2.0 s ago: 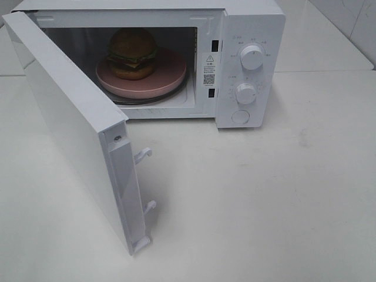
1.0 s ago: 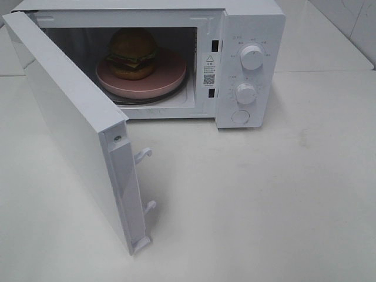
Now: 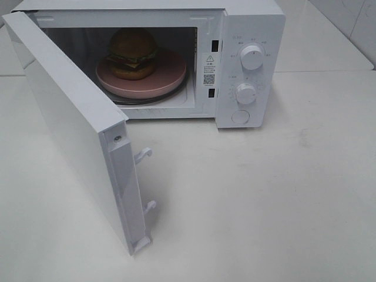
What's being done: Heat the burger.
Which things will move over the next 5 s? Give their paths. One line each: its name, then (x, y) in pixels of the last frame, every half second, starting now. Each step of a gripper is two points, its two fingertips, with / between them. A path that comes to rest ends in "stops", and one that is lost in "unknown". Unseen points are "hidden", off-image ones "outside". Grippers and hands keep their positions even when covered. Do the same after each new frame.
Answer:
white microwave door: (75, 126) (75, 126) (75, 126) (75, 126) (75, 126) (75, 126) (80, 124) (92, 118) (110, 102) (121, 86) (123, 78)
left gripper: outside outside outside outside outside outside outside (79, 108)/(82, 113) (108, 87)/(112, 91) (139, 66)/(144, 68) (170, 59)/(174, 61)

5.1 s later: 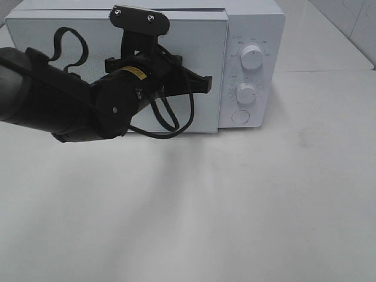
left gripper: (176, 59)/(180, 61) (187, 57)/(192, 59) (172, 79)/(176, 82) (181, 148)/(188, 155) (100, 149)/(108, 156) (6, 108)/(15, 112) outside outside outside outside outside

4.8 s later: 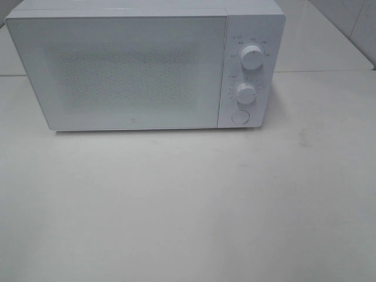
right gripper: outside outside outside outside outside (349, 66)/(373, 66) (324, 97)/(358, 102) (290, 109)/(326, 112) (257, 103)/(294, 105) (237, 92)/(272, 93) (227, 89)/(262, 90)

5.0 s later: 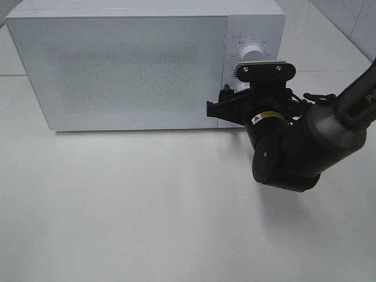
right gripper: (227, 89)/(262, 90) (233, 90)/(258, 91) (236, 91)/(256, 92) (239, 85)/(252, 99) (242, 83)/(245, 103) (243, 83)/(243, 103) (243, 83)/(241, 103) (240, 78)/(235, 101) (225, 68)/(226, 102) (217, 95)/(231, 114) (234, 133)/(250, 112)

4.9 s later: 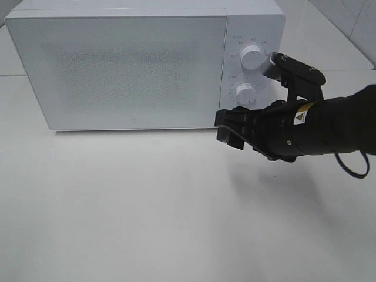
right gripper: (221, 135)/(239, 110) (270, 128)/(283, 116) outside outside outside outside outside outside outside outside outside

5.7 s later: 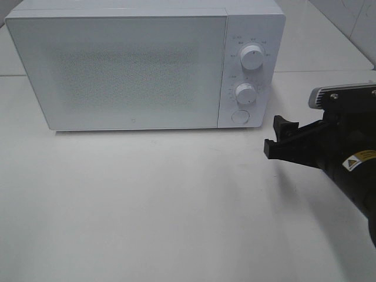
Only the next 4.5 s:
right gripper: (276, 121)/(280, 119) (258, 122)/(263, 120) (243, 122)/(248, 120) (249, 120)/(252, 122) (255, 129)/(256, 134) (253, 137)/(253, 142) (245, 129)/(245, 134) (240, 119)/(240, 124) (237, 119)/(237, 124) (240, 117)/(240, 122)

